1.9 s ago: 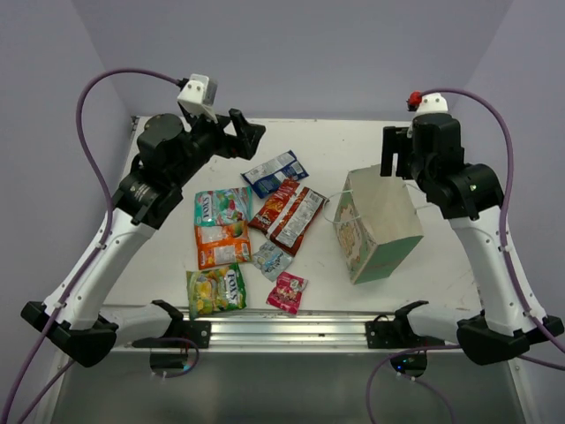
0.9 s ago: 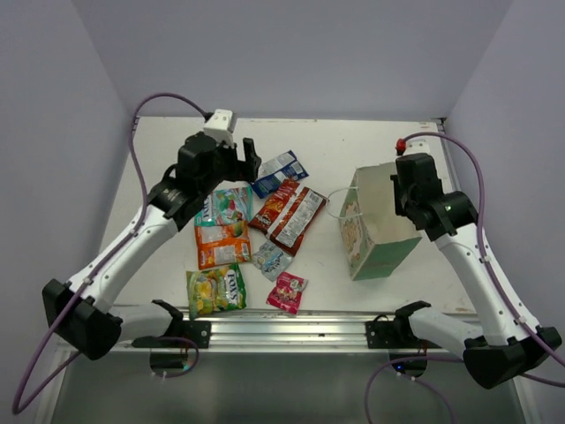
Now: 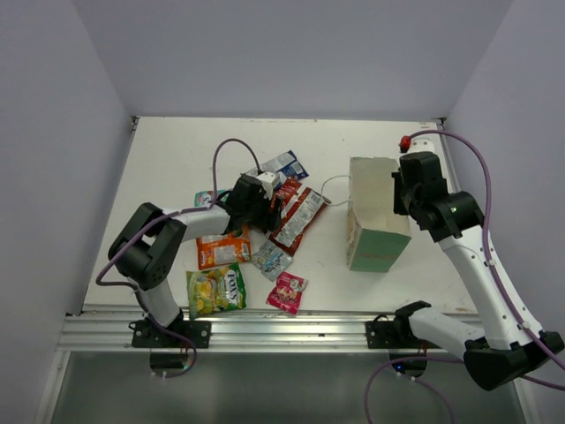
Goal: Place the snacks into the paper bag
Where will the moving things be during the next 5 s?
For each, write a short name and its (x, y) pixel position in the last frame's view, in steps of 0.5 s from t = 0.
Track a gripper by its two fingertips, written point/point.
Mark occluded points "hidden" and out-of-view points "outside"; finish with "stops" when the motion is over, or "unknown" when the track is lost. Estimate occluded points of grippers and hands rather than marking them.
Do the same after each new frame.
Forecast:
large red chip bag: (293, 216) (290, 178) (325, 122) (373, 169) (380, 182) (384, 188) (379, 196) (369, 212) (358, 214) stops
robot's left gripper: (263, 216)/(280, 223) (261, 188)/(261, 188) (308, 137)/(309, 138) (358, 175)/(359, 175) (368, 186)/(368, 187) (371, 195)/(372, 195) (369, 212)/(371, 214) (349, 174)/(372, 193) (254, 152)/(285, 160) (267, 146)/(293, 152) (262, 178)/(286, 184)
robot's right gripper: (404, 199)/(404, 199) (402, 200)/(402, 200) (402, 202)/(402, 202) (404, 205)/(404, 205) (406, 207)/(406, 207) (406, 208)/(406, 208) (407, 210)/(407, 210) (404, 206)/(404, 206) stops

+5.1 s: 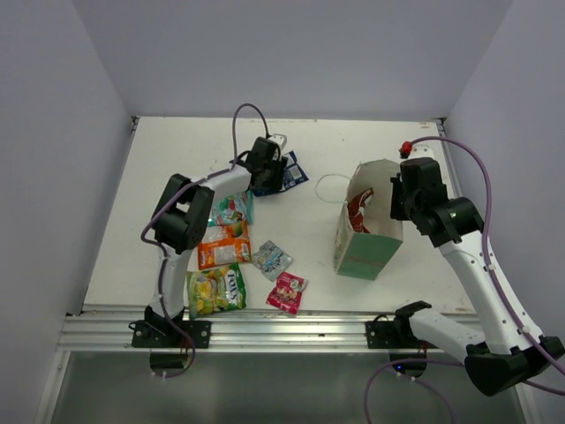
dark blue snack bag: (277, 174) (278, 173) (279, 170) (327, 155) (370, 165) (379, 190) (378, 203) (369, 215) stops
teal candy bag: (224, 208) (222, 210) (218, 211) (218, 211) (217, 208) (215, 202) (215, 201) hidden hidden (215, 202) (229, 188)
robot's left gripper: (268, 181)/(281, 184) (272, 190)/(272, 190) (271, 173)/(271, 173) (316, 155)/(316, 155) (361, 175)/(361, 175) (380, 201)/(380, 201) (376, 213)/(377, 214) (322, 162)/(343, 174) (210, 223)/(239, 225) (208, 217)/(236, 218) (223, 206)/(223, 206)

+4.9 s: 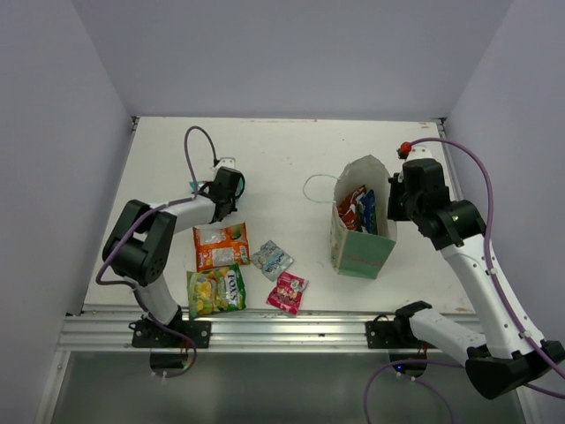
teal candy bag: (215, 191) (267, 180) (359, 172) (367, 212) (366, 227) (366, 227) (366, 227) (365, 228) (364, 231) hidden hidden
orange candy bag: (222, 246) (222, 246) (222, 246) (222, 246) (222, 246) (222, 246) (249, 226) (355, 173) (362, 207) (359, 220) (357, 222)
robot's left gripper: (223, 206)/(223, 206) (261, 191)/(261, 191) (349, 186)/(349, 186) (353, 200)/(362, 211) (249, 189)/(280, 192) (212, 242)/(237, 243) (256, 216)/(257, 216) (356, 171)/(357, 171) (368, 206)/(369, 206) (339, 175)/(366, 198) (245, 203)/(278, 208)

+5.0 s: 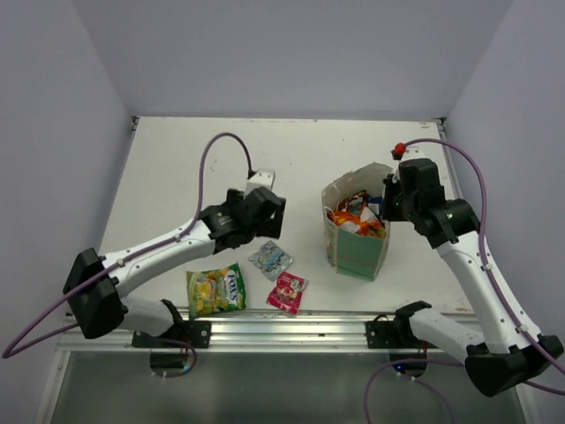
green and yellow candy bag: (216, 291) (216, 291) (223, 283) (291, 207) (350, 207) (361, 207) stops
small silver-blue packet: (272, 260) (272, 260) (272, 260) (272, 260) (272, 260) (272, 260) (272, 260) (272, 260) (279, 245) (343, 178) (362, 211)
robot's left gripper: (240, 216)/(272, 222) (206, 281)/(238, 280) (226, 290)/(228, 290) (306, 177)/(310, 178) (364, 214)/(367, 216) (304, 167)/(337, 183) (255, 244)/(283, 257) (266, 255)/(278, 262) (277, 231)/(277, 231) (346, 175)/(346, 175) (320, 189)/(349, 209)

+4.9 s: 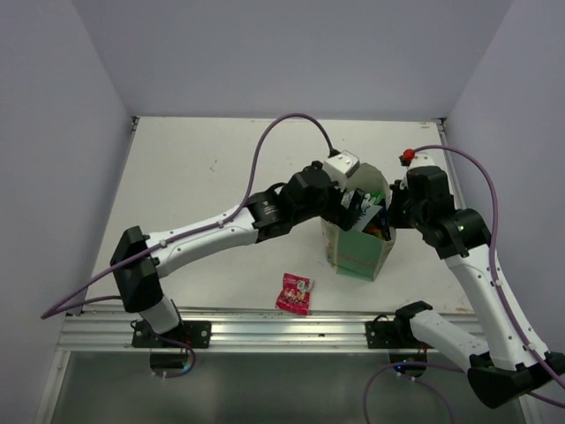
green paper bag: (357, 222) (356, 221) (356, 221) (356, 221) (356, 221) (356, 222) (357, 223) (356, 223) (355, 222) (332, 208) (306, 209)
dark blue snack bag: (382, 219) (382, 219) (382, 219) (382, 219) (382, 219) (382, 220) (382, 220) (381, 220) (379, 220) (355, 206) (327, 201)
orange candy bag: (359, 225) (359, 225) (359, 225) (359, 225) (360, 226) (361, 227) hidden hidden (361, 229) (335, 216) (307, 219)
green and yellow candy bag: (360, 208) (359, 208) (359, 208) (359, 208) hidden hidden (361, 209) (361, 211) (358, 212) (337, 198) (309, 198)
small silver-blue packet: (362, 211) (359, 211) (358, 211) (358, 211) (358, 212) (357, 214) hidden hidden (348, 206) (325, 195) (294, 199)
small pink-red packet: (295, 293) (295, 293) (295, 293) (301, 299) (322, 267) (348, 224) (365, 214) hidden hidden hidden hidden
robot's left gripper: (334, 192)/(361, 212) (286, 237)/(311, 256) (286, 276)/(306, 297) (293, 294)/(296, 298) (295, 294)/(295, 294) (318, 194)/(318, 194) (336, 201)/(362, 223) (295, 154)/(330, 170) (317, 195)/(327, 200) (311, 192)/(311, 192) (280, 188)/(280, 188)
robot's right gripper: (390, 212)/(390, 212) (389, 212)/(389, 212) (388, 212)/(388, 212) (388, 212)/(388, 212) (388, 212)/(388, 212) (388, 212)/(388, 212) (389, 213)/(389, 213) (389, 213)/(389, 213) (389, 213)/(389, 213) (357, 198)/(357, 198) (332, 187)/(332, 187)

